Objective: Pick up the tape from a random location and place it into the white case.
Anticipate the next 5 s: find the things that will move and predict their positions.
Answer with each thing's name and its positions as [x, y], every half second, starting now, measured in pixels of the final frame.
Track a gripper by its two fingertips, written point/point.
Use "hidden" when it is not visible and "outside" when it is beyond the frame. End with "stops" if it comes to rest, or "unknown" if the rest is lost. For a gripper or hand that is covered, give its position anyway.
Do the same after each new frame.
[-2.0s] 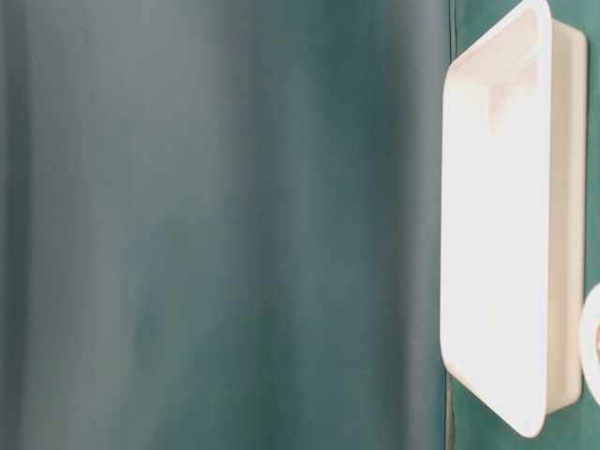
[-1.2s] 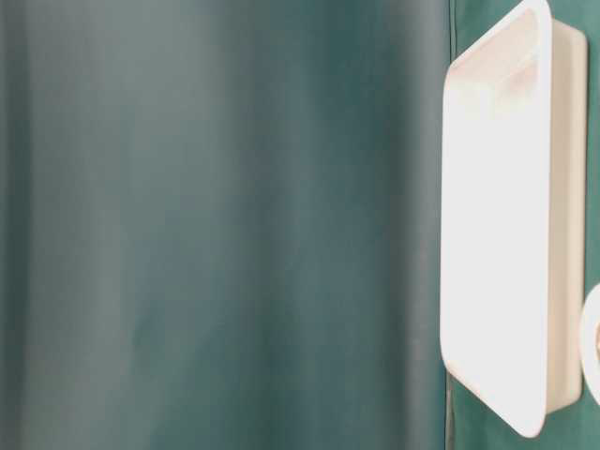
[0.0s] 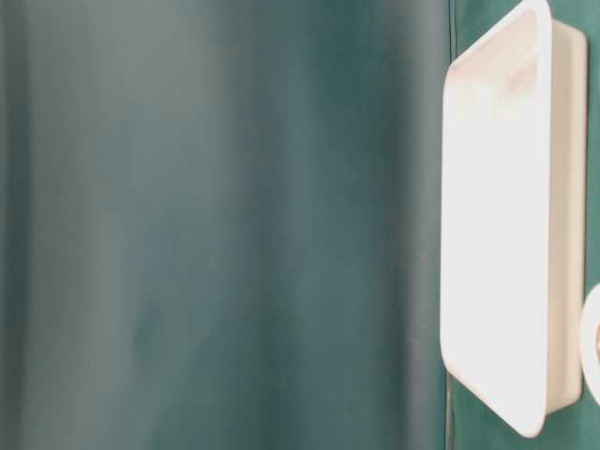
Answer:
robot's left gripper: outside outside [168, 398]/outside [273, 376]/outside [337, 387]/outside [334, 383]/outside [330, 378]/outside [486, 394]/outside outside outside outside

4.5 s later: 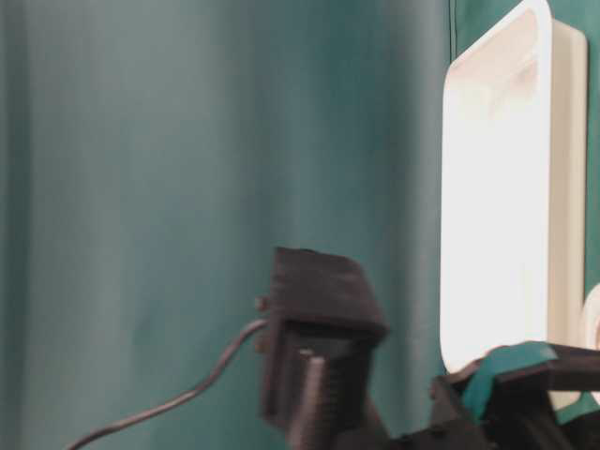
blue tape roll: hidden hidden hidden hidden [416, 425] [139, 439] [130, 443] [129, 443] [209, 393] [256, 341] [264, 334]
robot's left gripper: outside outside outside outside [398, 387]/[409, 419] [169, 402]/[157, 437] [169, 406]/[157, 442] [170, 405]/[158, 439] [229, 359]/[224, 378] [260, 316]/[261, 318] [258, 327]/[259, 324]

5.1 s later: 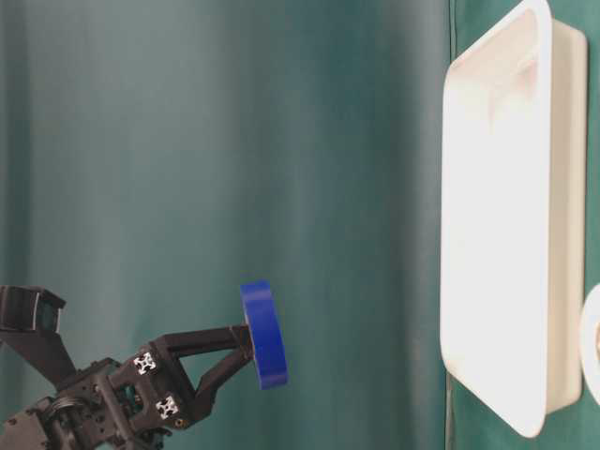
blue tape roll: [264, 335] [272, 276] [293, 217] [313, 185] [314, 187] [378, 202] [475, 219] [499, 221] [515, 220] stops
robot's left gripper: [259, 329]/[260, 326] [264, 302]/[266, 299] [282, 200]/[285, 194] [294, 186]/[298, 181] [295, 187]/[299, 182] [359, 203]/[365, 198] [455, 219]/[464, 215] [472, 221]/[482, 216] [471, 223]/[486, 215] [459, 227]/[498, 207] [346, 231]/[370, 210]

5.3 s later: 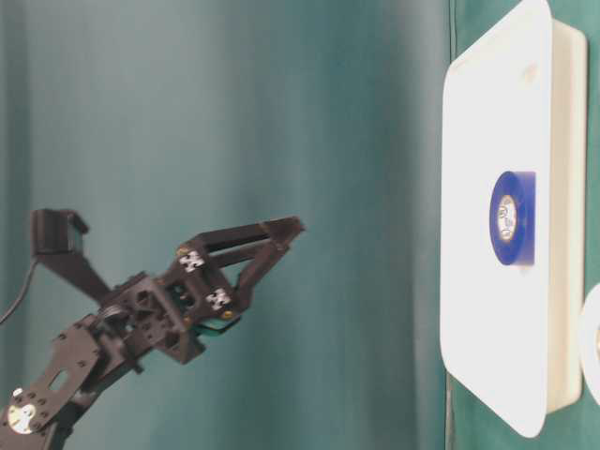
robot's left gripper: [274, 238]/[288, 218] [290, 227]/[308, 217] [279, 268]/[298, 278] [190, 412]/[193, 448] outside outside outside outside outside outside outside
robot's right gripper: outside outside outside outside outside outside outside outside outside outside/[353, 136] outside/[442, 99]

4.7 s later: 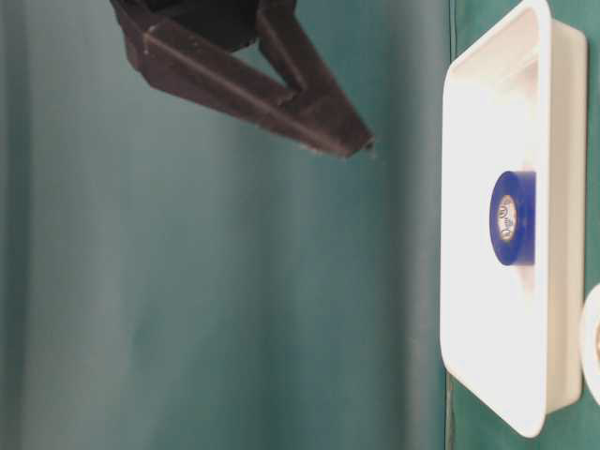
robot's right gripper: outside/[367, 133] outside/[508, 68] outside/[523, 60] outside/[521, 66] outside/[553, 78] outside outside outside outside outside [590, 3]/[542, 58]

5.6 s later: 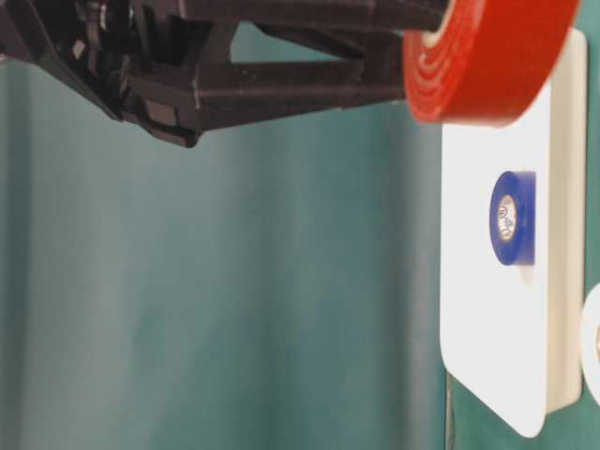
red tape roll: [492, 21] [492, 21] [493, 19] [444, 48] [371, 138] [333, 172] [340, 145] [351, 116] [355, 109] stops
robot's right gripper: outside/[439, 52] outside/[439, 52] outside/[438, 52] [419, 47]/[396, 87] [347, 177]/[339, 181] [317, 185]/[312, 179] [333, 157]/[327, 149] [342, 120]/[337, 113] [345, 121]/[339, 113] [345, 121]/[339, 114] [351, 124]/[345, 116]

